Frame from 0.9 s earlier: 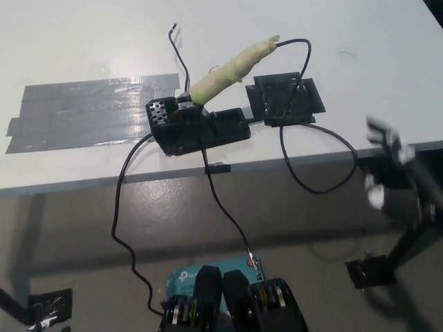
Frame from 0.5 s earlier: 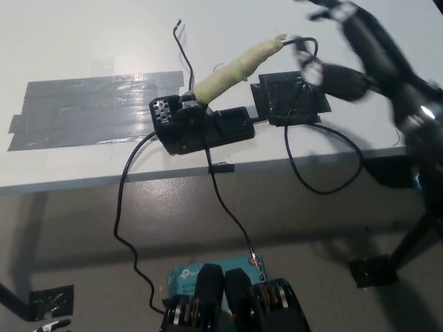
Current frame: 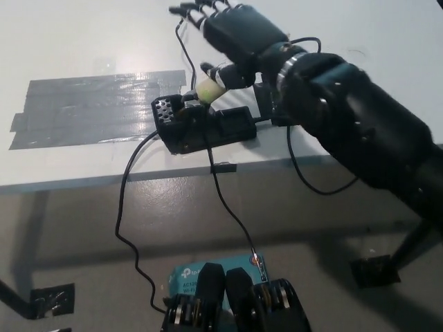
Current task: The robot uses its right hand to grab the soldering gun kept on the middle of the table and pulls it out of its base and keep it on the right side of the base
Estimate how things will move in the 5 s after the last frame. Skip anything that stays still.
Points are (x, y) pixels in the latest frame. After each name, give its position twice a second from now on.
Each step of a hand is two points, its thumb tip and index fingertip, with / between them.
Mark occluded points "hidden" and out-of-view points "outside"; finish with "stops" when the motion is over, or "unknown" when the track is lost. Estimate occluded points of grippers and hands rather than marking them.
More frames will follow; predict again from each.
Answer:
soldering iron with yellow taped handle: (235, 71) (235, 71) (243, 72) (244, 73) (248, 74) (272, 76) (377, 8) (367, 9) (344, 82) (326, 118) (320, 126)
right robot hand: (202, 66)/(170, 10) (223, 90)/(195, 67) (234, 90)/(211, 72) (235, 90)/(215, 76) (240, 91)/(221, 77) (264, 93)/(242, 75) (370, 21)/(363, 3) (353, 19)/(348, 2) (330, 91)/(329, 69) (320, 129)/(315, 101) (320, 127)/(314, 80)

